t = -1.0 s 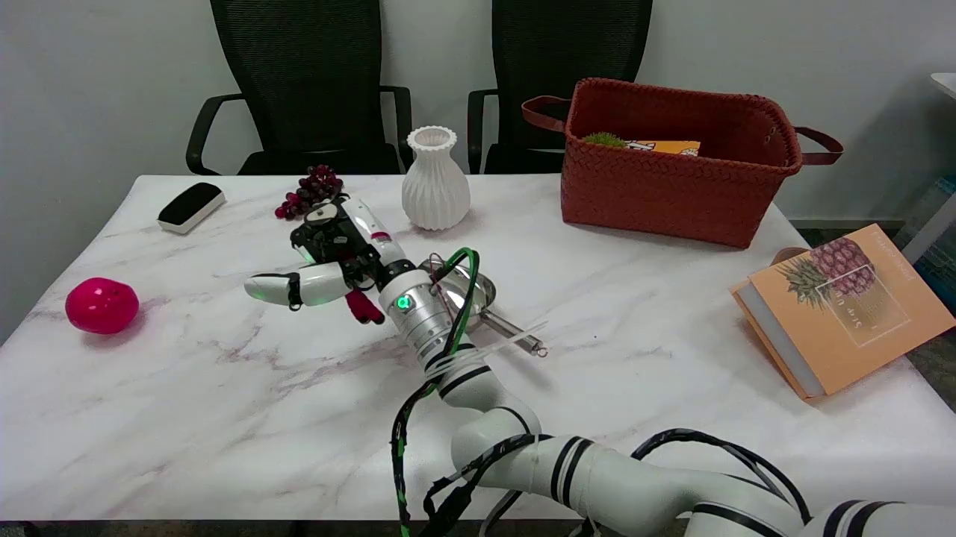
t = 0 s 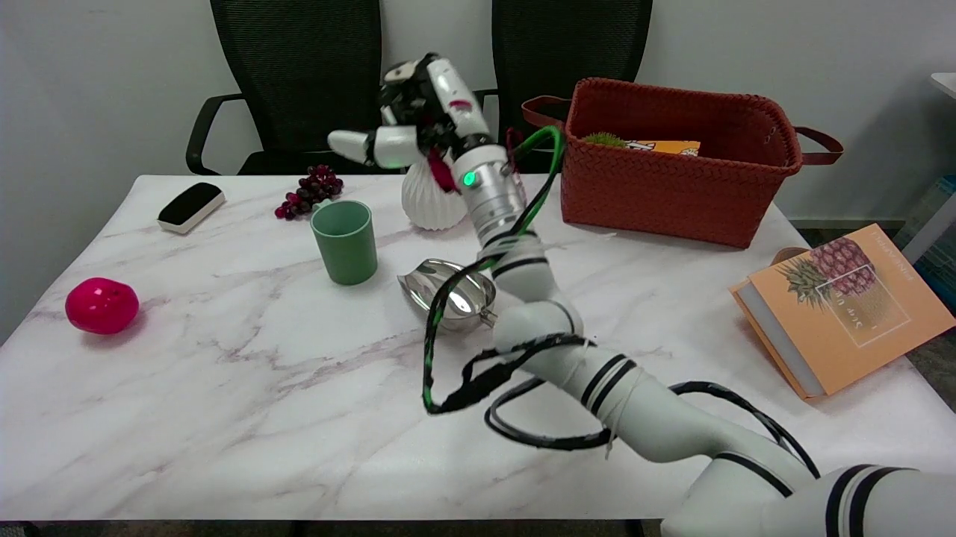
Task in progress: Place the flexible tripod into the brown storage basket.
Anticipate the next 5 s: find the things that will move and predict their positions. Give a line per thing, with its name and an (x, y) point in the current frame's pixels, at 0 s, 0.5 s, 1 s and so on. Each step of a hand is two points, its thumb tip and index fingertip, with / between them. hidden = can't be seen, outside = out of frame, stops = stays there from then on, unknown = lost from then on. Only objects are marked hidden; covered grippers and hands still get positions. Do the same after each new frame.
red and black flexible tripod: (420, 134) hidden hidden hidden hidden hidden (754, 18) (747, 42) (744, 62) (744, 70) (741, 70)
white five-fingered robot hand: (332, 140)/(385, 94) outside outside outside outside outside (695, 19)/(744, 15) (694, 43)/(742, 36) (697, 60)/(743, 53) (694, 67)/(744, 59) (665, 65)/(741, 55)

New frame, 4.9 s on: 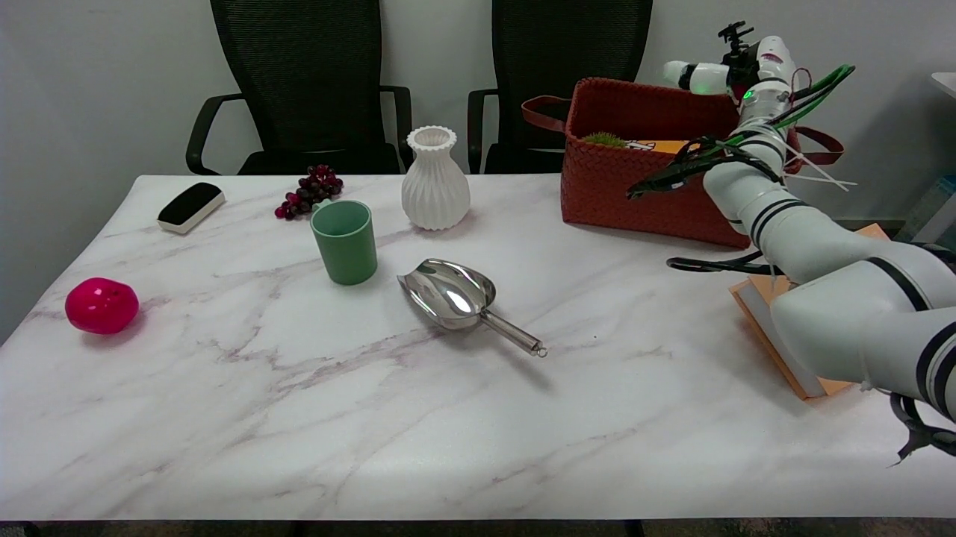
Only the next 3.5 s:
red and black flexible tripod: (741, 70) (739, 72) (738, 92) hidden hidden hidden hidden hidden
white five-fingered robot hand: (666, 70)/(741, 55) (659, 45)/(744, 54) (654, 45)/(745, 31) (648, 42)/(745, 25) (630, 24)/(727, 0) (547, 89)/(631, 4) (464, 155)/(535, 7) (397, 207)/(459, 10)

